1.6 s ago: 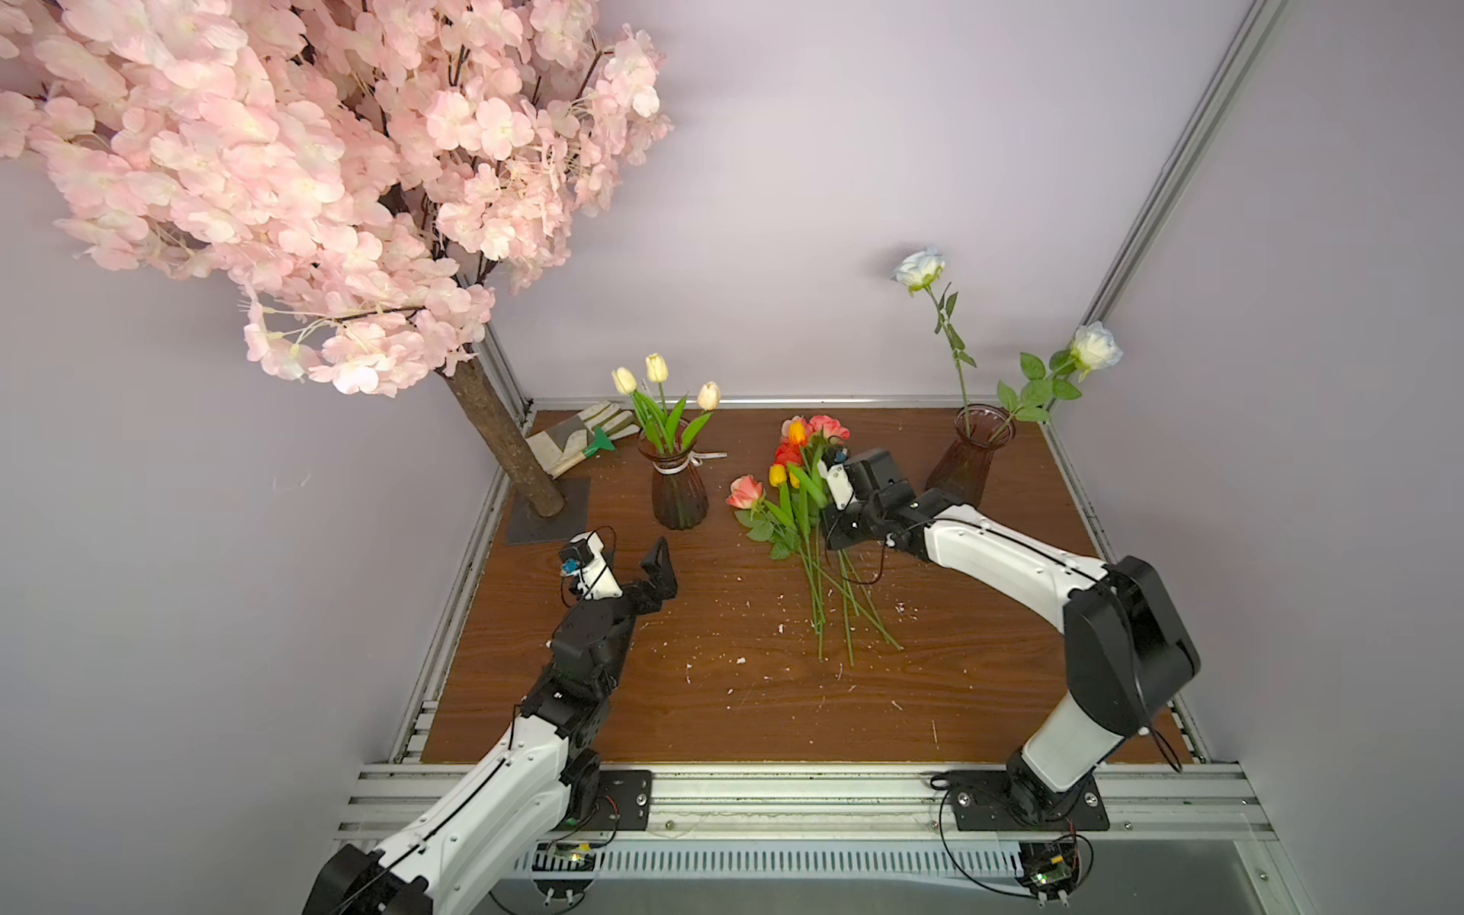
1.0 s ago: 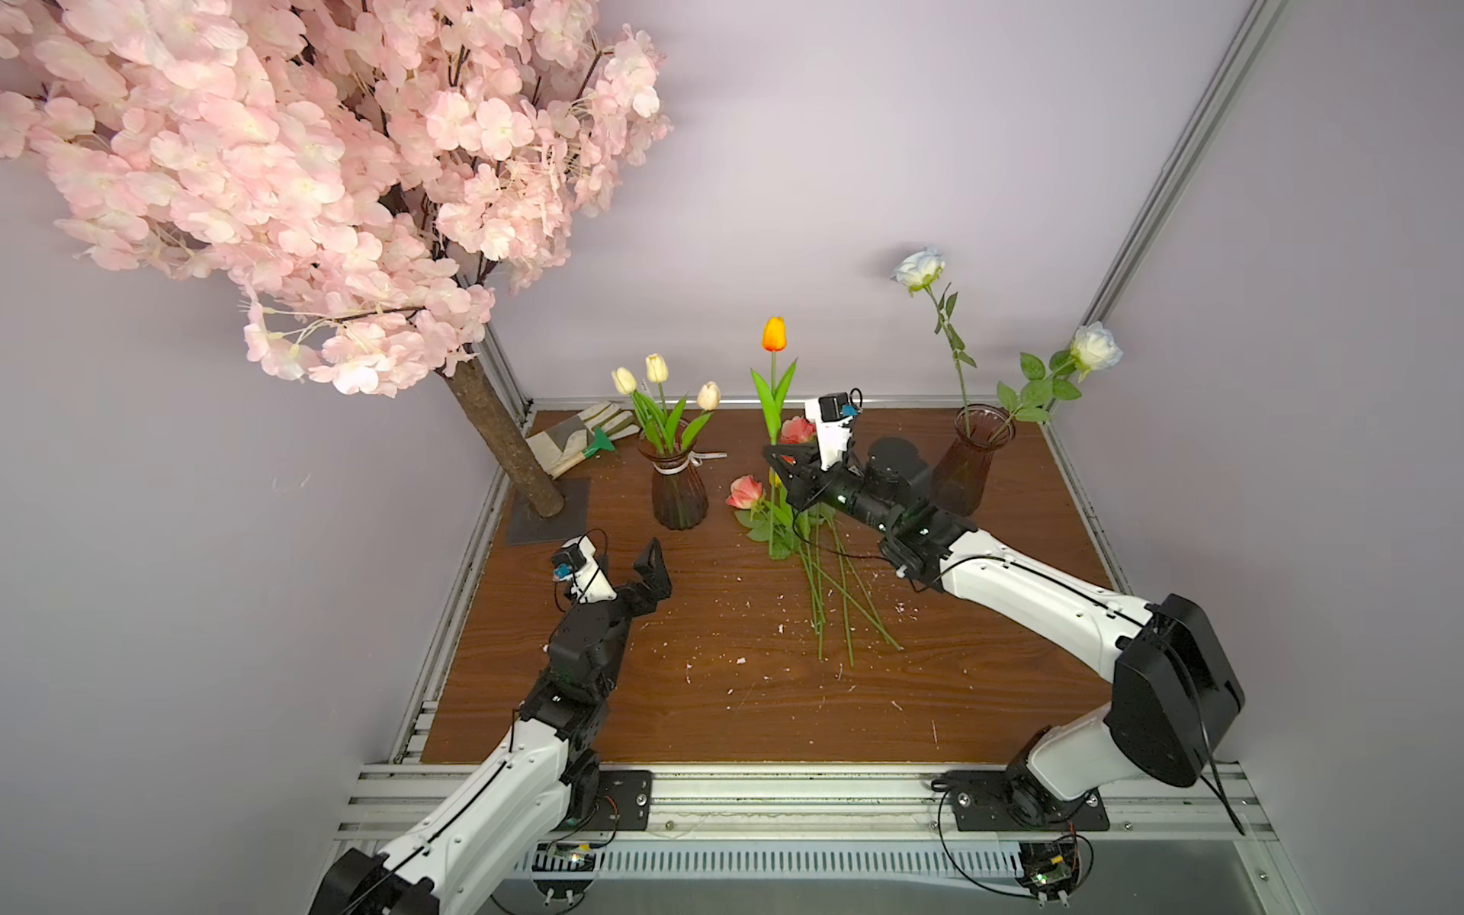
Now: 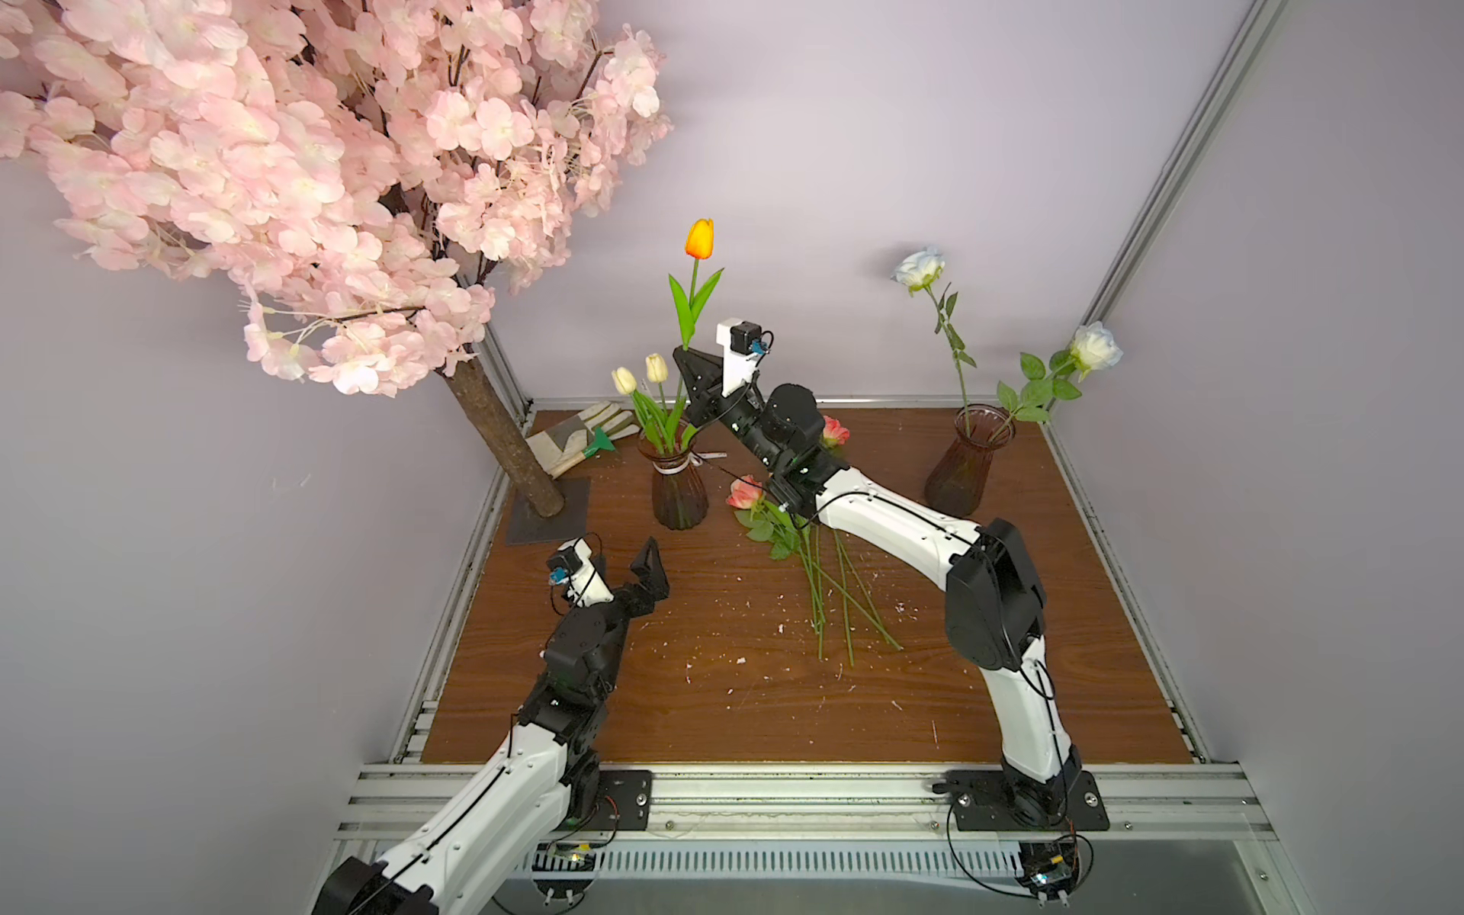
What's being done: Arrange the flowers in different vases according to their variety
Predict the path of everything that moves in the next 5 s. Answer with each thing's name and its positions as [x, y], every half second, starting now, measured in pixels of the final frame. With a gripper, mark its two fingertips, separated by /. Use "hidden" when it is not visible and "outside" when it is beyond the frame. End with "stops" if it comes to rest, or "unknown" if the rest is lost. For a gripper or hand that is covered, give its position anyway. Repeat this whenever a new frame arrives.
orange tulip: [689, 320] [672, 386] [659, 439] stops
robot's left gripper: [605, 555]/[651, 540] [604, 554]/[650, 539] [612, 554]/[658, 542] [635, 554]/[681, 547] [647, 551]/[694, 547] stops
robot's right gripper: [677, 351]/[678, 351] [652, 379]/[667, 371] [656, 400]/[688, 380] [741, 469]/[791, 443] [824, 511]/[875, 502] [829, 528]/[866, 522] [823, 510]/[839, 506] [824, 497]/[834, 495] [826, 506]/[839, 503] stops

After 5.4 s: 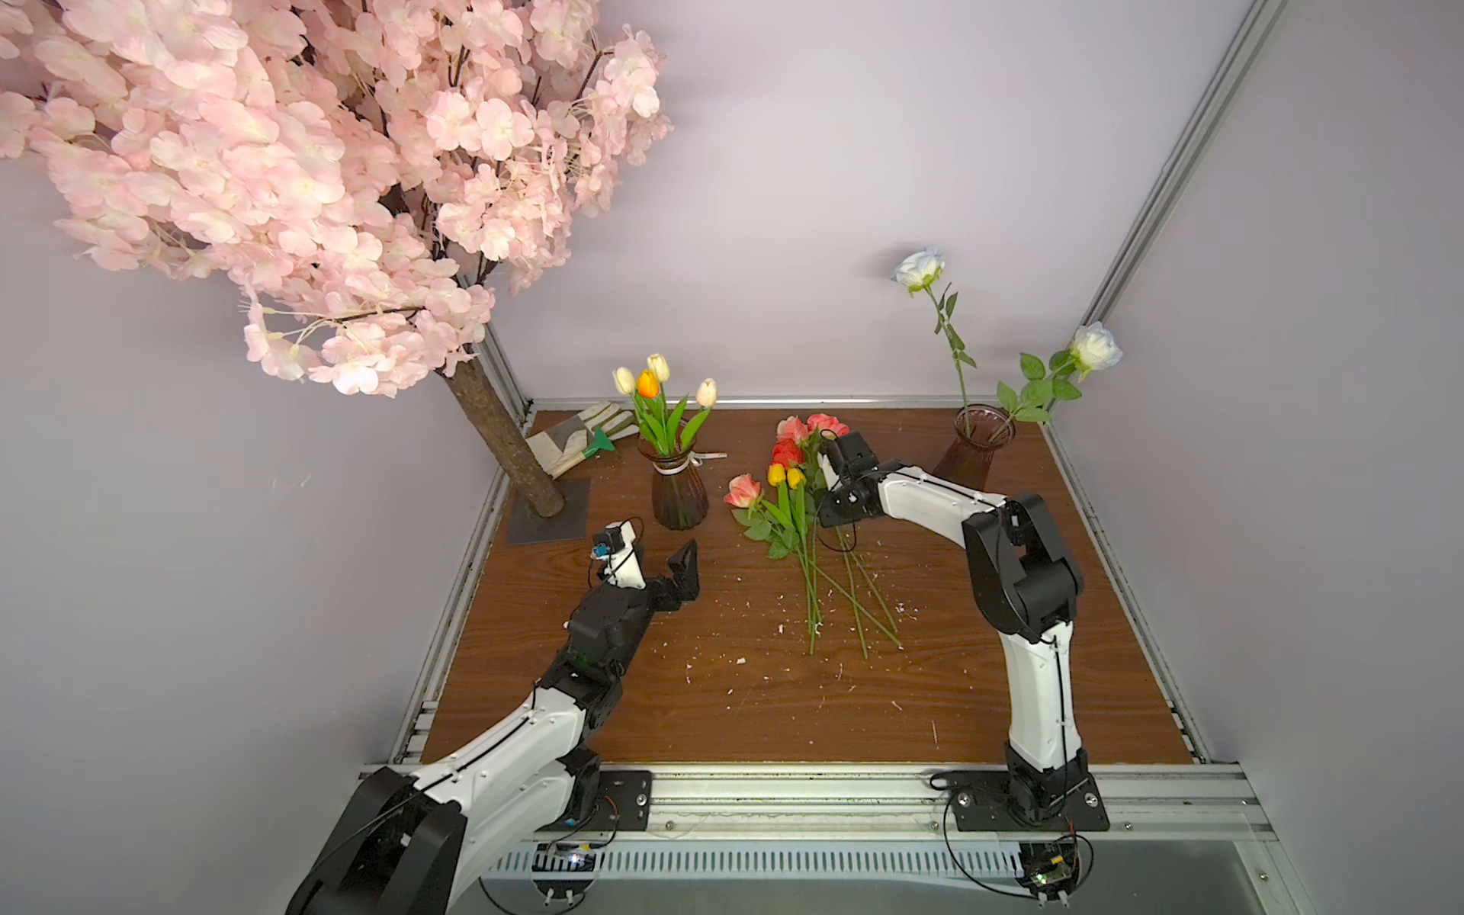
coral pink rose: [826, 515] [841, 482] [903, 381] [998, 276] [1038, 235] [1043, 238] [984, 348] [943, 367] [931, 366] stops
robot's left gripper: [647, 545]/[694, 542] [647, 545]/[694, 542] [647, 545]/[694, 542] [647, 544]/[694, 540] [646, 543]/[693, 540] [646, 543]/[694, 540] [650, 546]/[697, 543] [685, 542]/[730, 545] stops
robot's right gripper: [831, 509]/[834, 509] [845, 487]/[847, 486] [895, 416]/[898, 416] [985, 327]/[989, 327] [1028, 284]/[1032, 284] [1041, 287]/[1045, 288] [987, 341]/[1014, 343] [957, 395]/[999, 397] [882, 499]/[913, 497] [833, 534]/[862, 533] [808, 532]/[831, 532]

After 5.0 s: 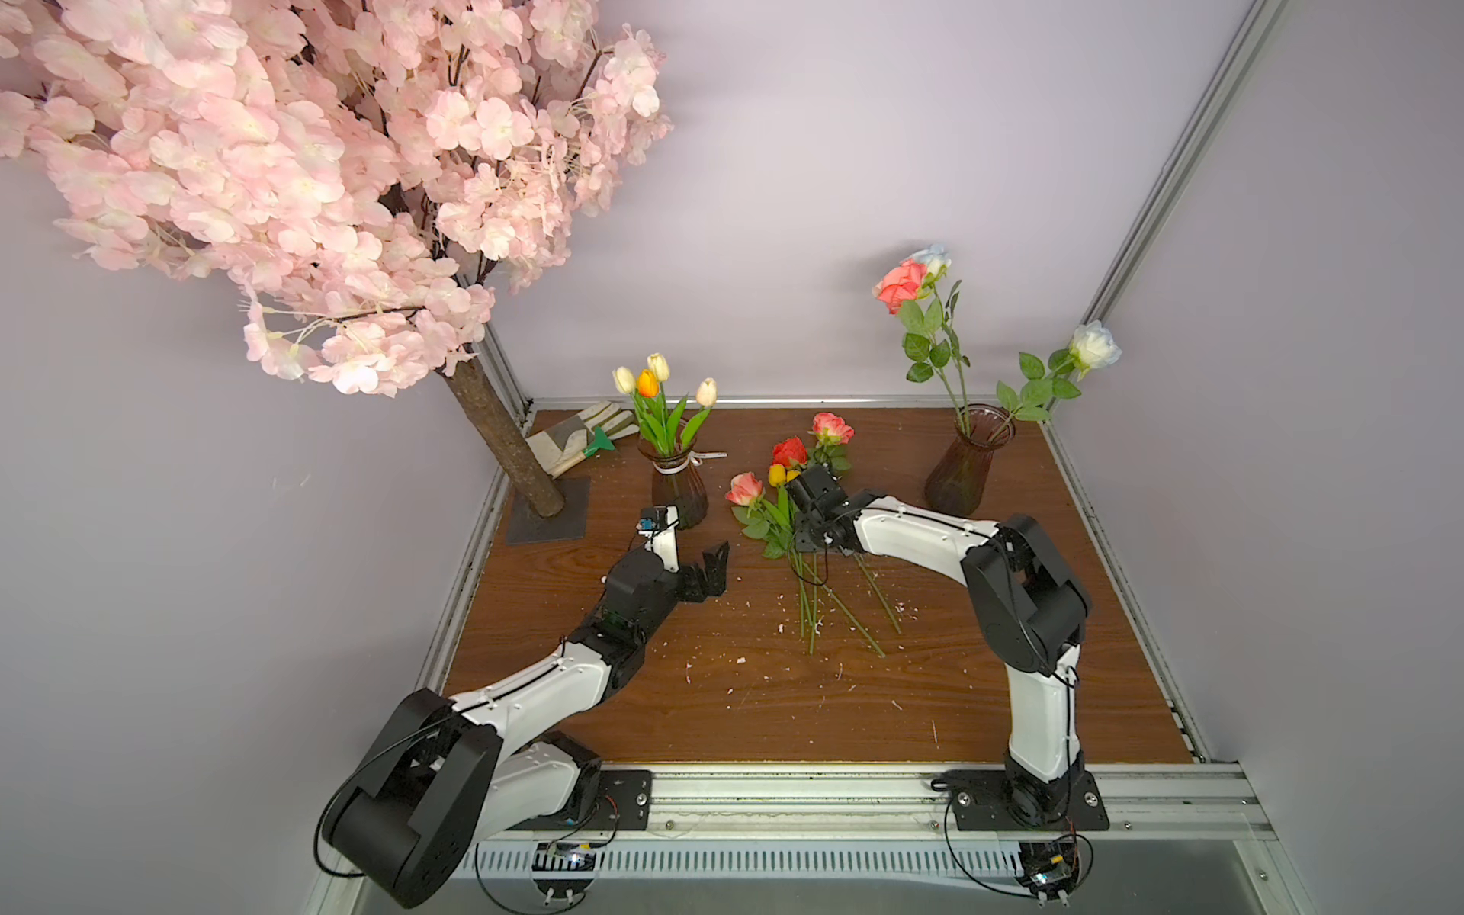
coral pink rose: [819, 508] [819, 508] [822, 500] [844, 462] [873, 387] [992, 259] [1036, 228] [1026, 252] [973, 332] [961, 350] [961, 350]
robot's left gripper: [680, 544]/[728, 545] [679, 542]/[727, 544] [679, 542]/[726, 544] [678, 542]/[726, 544] [678, 539]/[726, 541] [677, 539]/[725, 541] [677, 539]/[725, 541] [677, 538]/[725, 540] [676, 540]/[724, 542] [676, 542]/[722, 543] [718, 562]/[759, 562]
robot's right gripper: [808, 532]/[831, 532] [805, 527]/[821, 528] [824, 524]/[825, 524] [845, 497]/[846, 497] [866, 434]/[867, 433] [960, 333]/[962, 333] [1017, 298]/[1018, 298] [1010, 308]/[1012, 308] [972, 364]/[1010, 365] [962, 426]/[1025, 428] [925, 534]/[973, 536]

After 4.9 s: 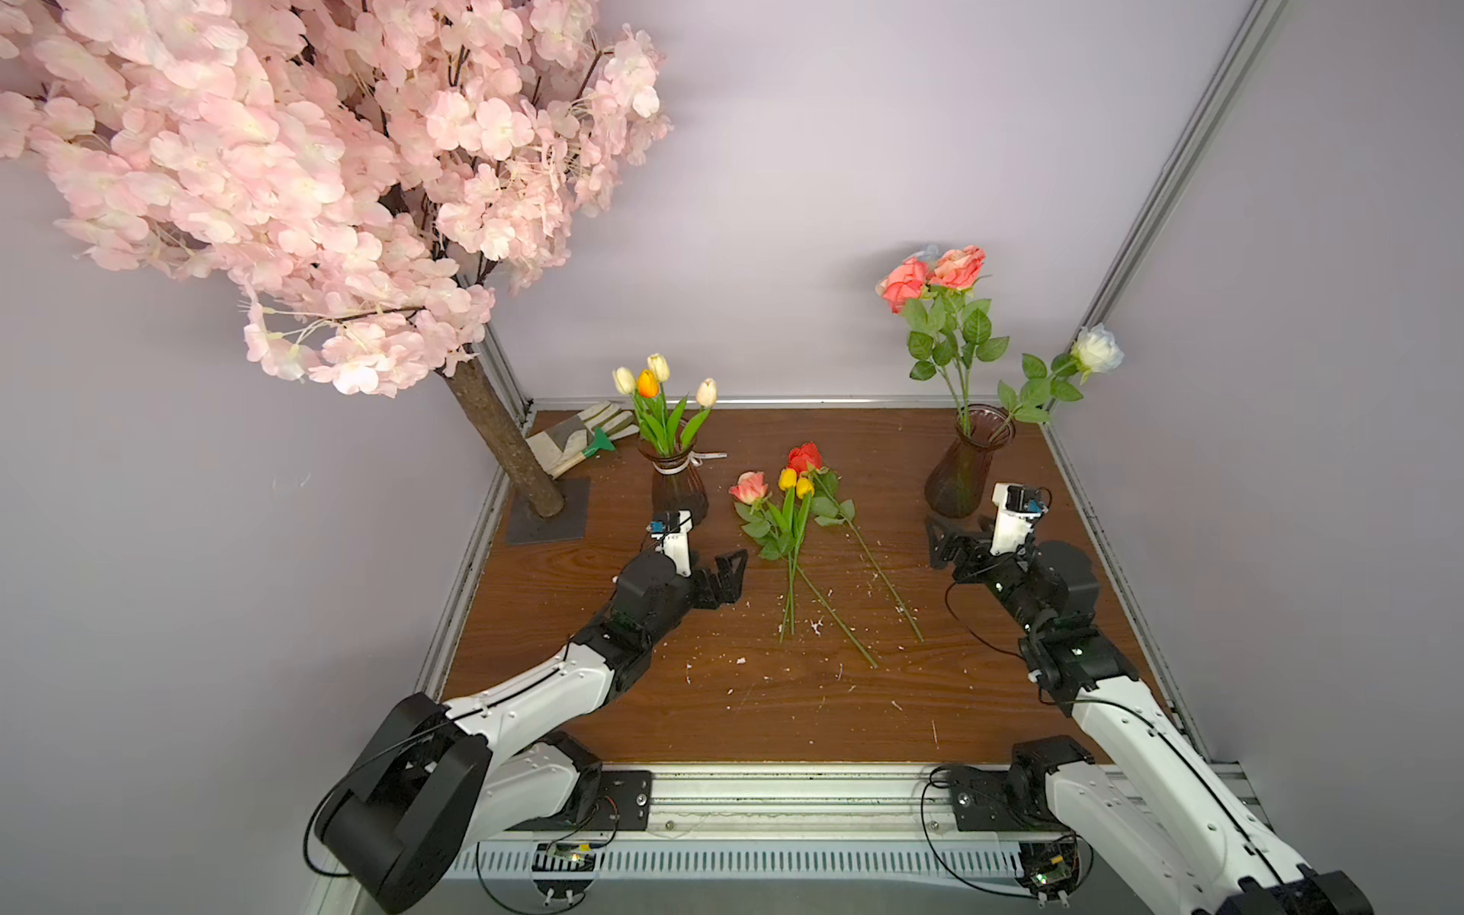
yellow tulip: [789, 540] [789, 540] [789, 540] [789, 540] [789, 540] [791, 542] [769, 558] [766, 560] [766, 560] [766, 558] [771, 536]
robot's left gripper: [704, 555]/[747, 554] [770, 578]/[795, 580] [780, 596]/[796, 598] [790, 611]/[804, 613] [791, 611]/[799, 612] [789, 598]/[792, 598] [754, 623]/[756, 623] [710, 627]/[742, 630] [751, 577]/[779, 584] [752, 585]/[770, 591] [766, 583]/[767, 583]
robot's right gripper: [929, 516]/[978, 517] [923, 557]/[967, 564] stops

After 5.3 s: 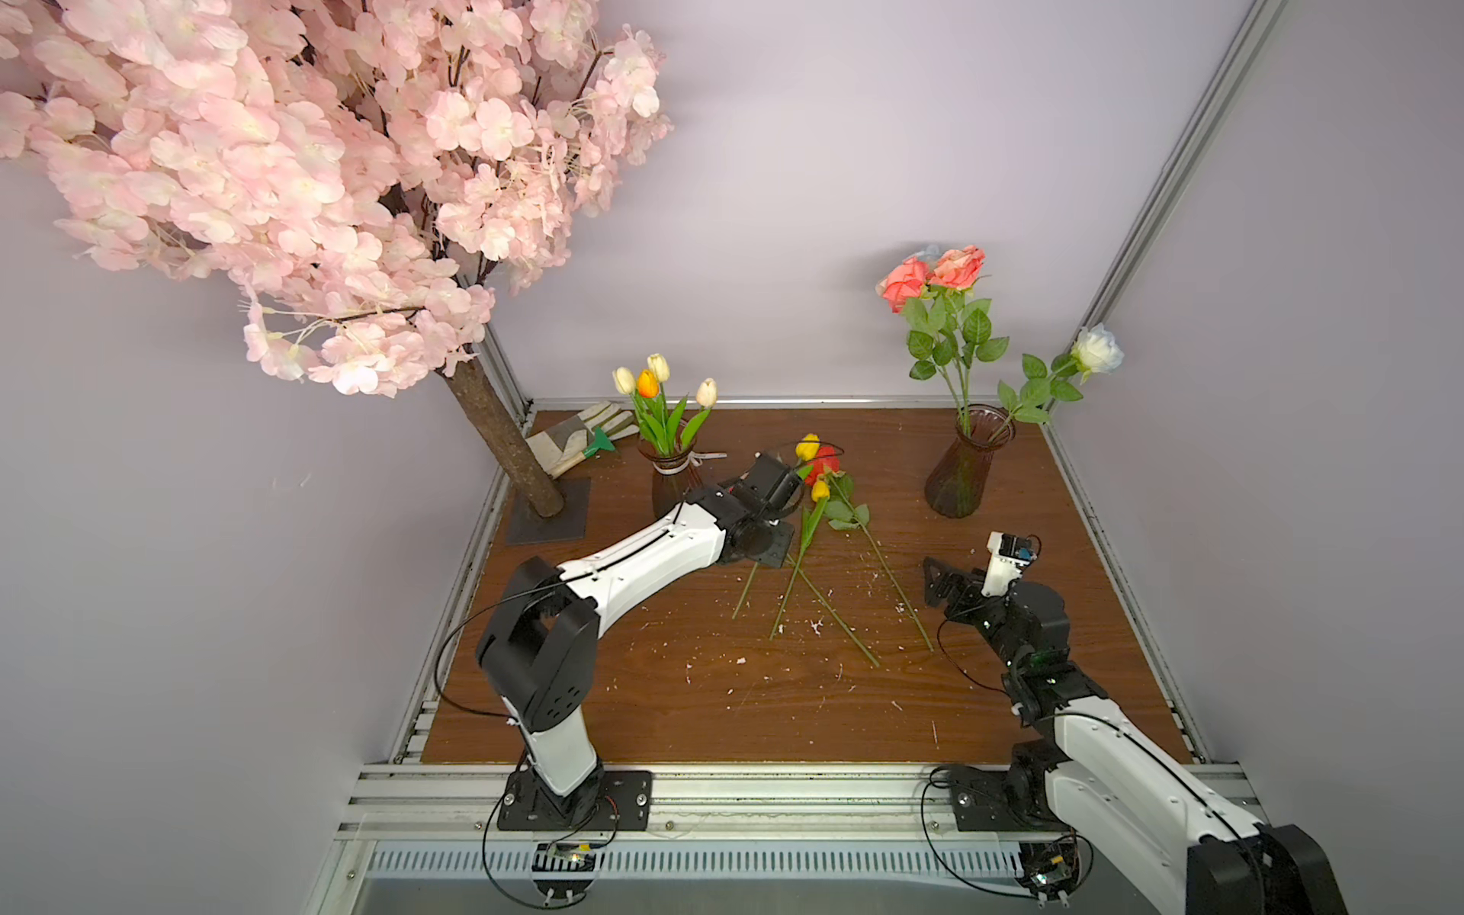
yellow tulip: [775, 512] [700, 379] [651, 323] [659, 355] [673, 432] stops
robot's left gripper: [769, 542]/[770, 542] [713, 427]/[713, 427] [656, 364]/[657, 364] [668, 384]/[671, 384] [646, 393]/[688, 394] [694, 462]/[747, 469] [779, 530]/[808, 538] [805, 557]/[817, 561] stops

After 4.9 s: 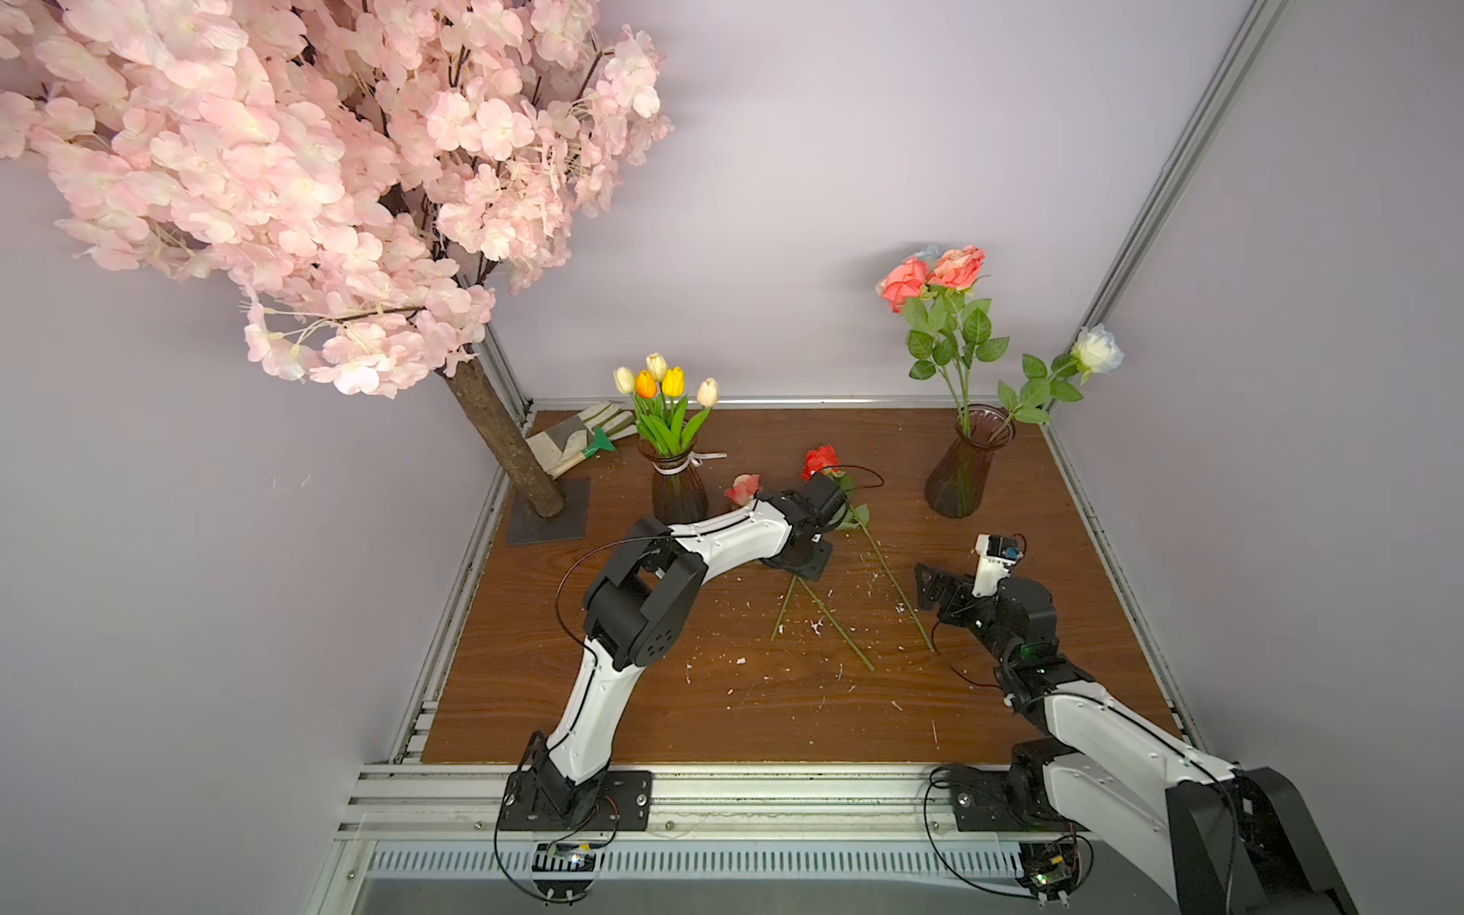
yellow tulip: [803, 549] [801, 545] [759, 446] [708, 360] [698, 388] [688, 415] [679, 439] stops
robot's left gripper: [801, 562]/[810, 566] [804, 556]/[805, 556] [790, 472]/[790, 472] [697, 379]/[697, 379] [661, 367]/[661, 367] [658, 387]/[679, 388] [620, 405]/[681, 403] [654, 539]/[701, 536] [646, 555]/[694, 553] stops
robot's right gripper: [918, 567]/[961, 577] [918, 567]/[961, 577] [918, 567]/[961, 577] [917, 567]/[961, 577] [915, 569]/[959, 579] [915, 569]/[959, 579] [911, 564]/[954, 572] [879, 564]/[924, 565] [869, 554]/[918, 552] [870, 546]/[897, 540] [875, 549]/[888, 545]

